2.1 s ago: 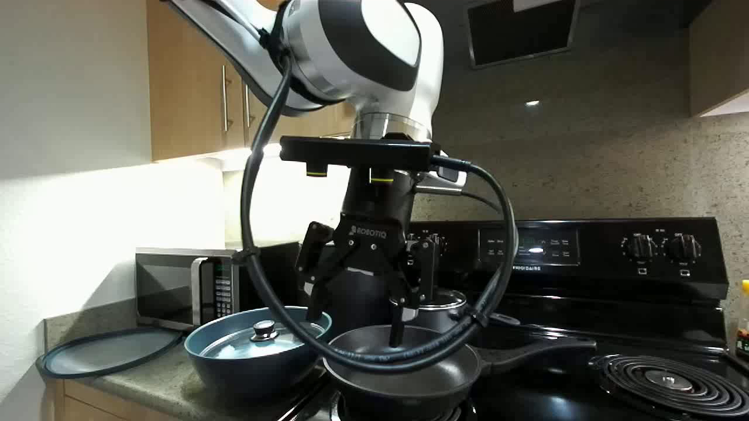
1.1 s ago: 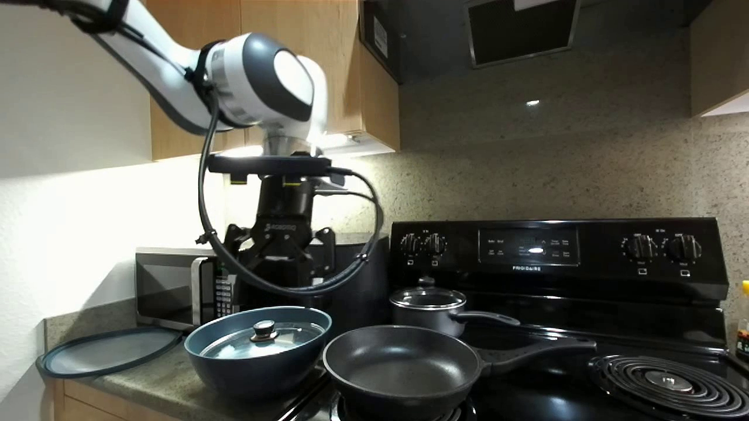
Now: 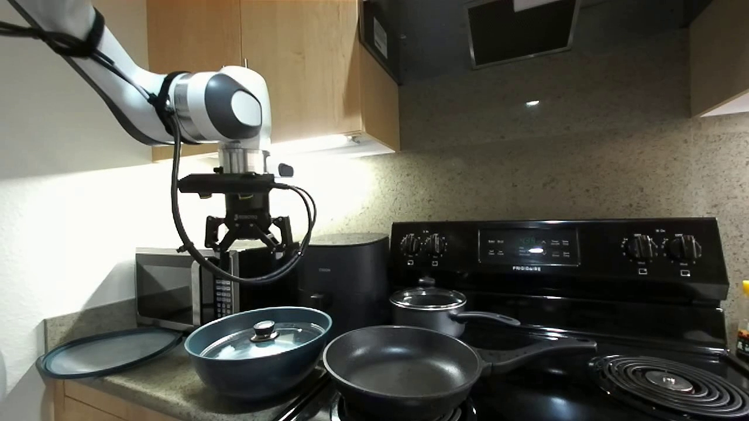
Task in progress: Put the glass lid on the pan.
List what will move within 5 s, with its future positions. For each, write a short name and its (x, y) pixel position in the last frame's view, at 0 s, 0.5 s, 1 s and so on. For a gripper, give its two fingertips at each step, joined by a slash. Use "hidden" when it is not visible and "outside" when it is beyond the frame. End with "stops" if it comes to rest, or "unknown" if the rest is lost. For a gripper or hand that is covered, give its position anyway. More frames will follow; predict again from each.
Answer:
gripper: (275, 271)/(229, 271) (280, 267)/(239, 265) (289, 278)/(254, 276) (297, 288)/(264, 287) (278, 311)/(242, 311) (269, 325)/(232, 326) (275, 333)/(238, 336) (284, 334)/(248, 337) (280, 333)/(256, 334) (280, 332)/(263, 333) (279, 327)/(262, 328)

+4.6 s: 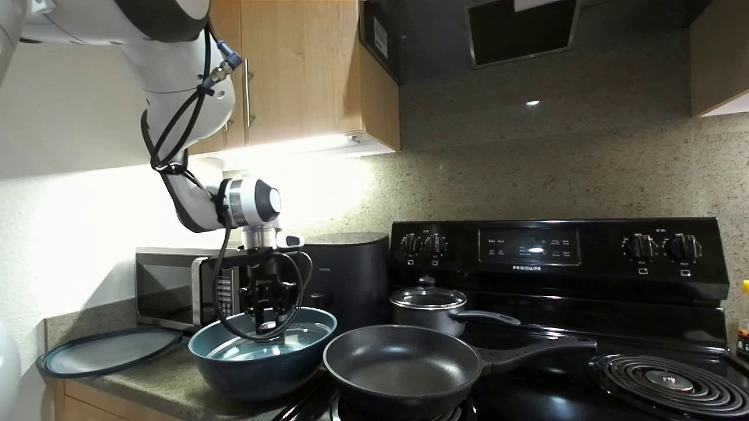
glass lid with metal knob: (268, 343) (263, 324) (265, 318) (278, 331) (293, 341) (301, 337) (323, 334) (344, 331) (361, 332) (375, 344) (383, 356)
gripper: (280, 332)/(263, 333) (278, 320)/(260, 321) (273, 295)/(256, 297) (291, 312)/(275, 312) (306, 327)/(293, 323) (313, 316)/(300, 312) (323, 292)/(312, 288) (334, 304)/(324, 299) (377, 314)/(370, 304) (381, 329)/(375, 319) (390, 338)/(384, 327)

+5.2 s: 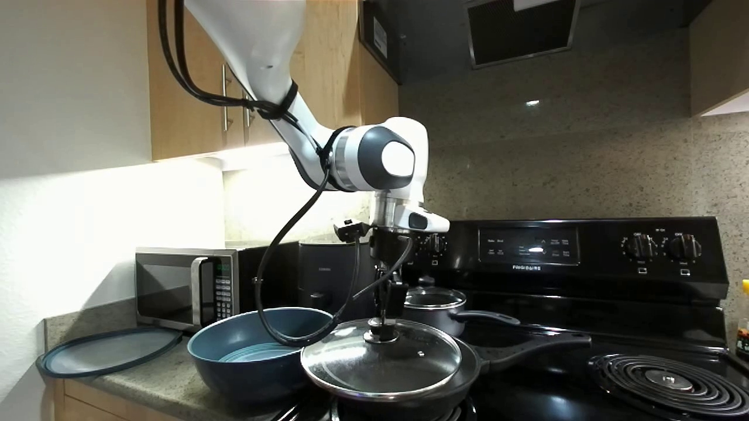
glass lid with metal knob: (382, 357) (374, 356) (375, 342) (381, 339) (393, 344) (396, 352) (394, 359) (394, 344) (389, 327) (399, 325) (402, 331)
gripper: (387, 338)/(382, 328) (381, 336)/(376, 326) (381, 322)/(376, 312) (386, 319)/(381, 310) (400, 326)/(394, 316) (402, 337)/(395, 326) (401, 339)/(393, 329) (400, 324)/(393, 315) (395, 308)/(388, 300) (404, 306)/(396, 298) (412, 319)/(404, 311)

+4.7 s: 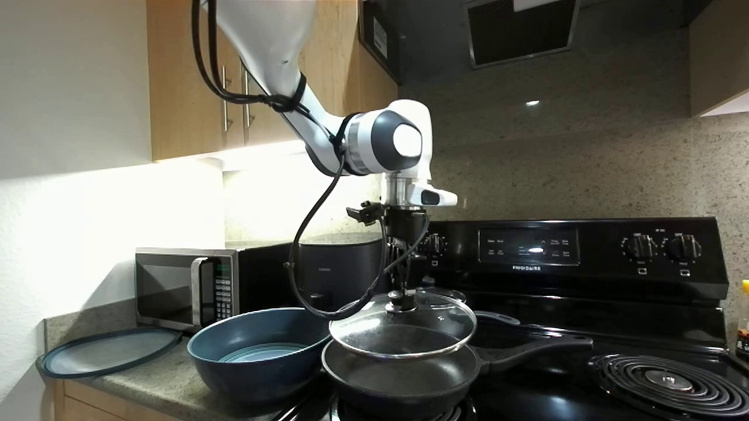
glass lid with metal knob: (403, 324) (401, 335) (400, 346) (390, 353) (398, 360) (406, 353) (400, 352) (398, 364) stops
gripper: (408, 307)/(400, 299) (412, 327)/(404, 318) (405, 330)/(398, 321) (396, 335)/(390, 326) (404, 344)/(398, 333) (413, 335)/(408, 323) (403, 331)/(400, 319) (403, 345)/(401, 333) (397, 350)/(394, 339) (398, 346)/(394, 336) (400, 346)/(392, 331)

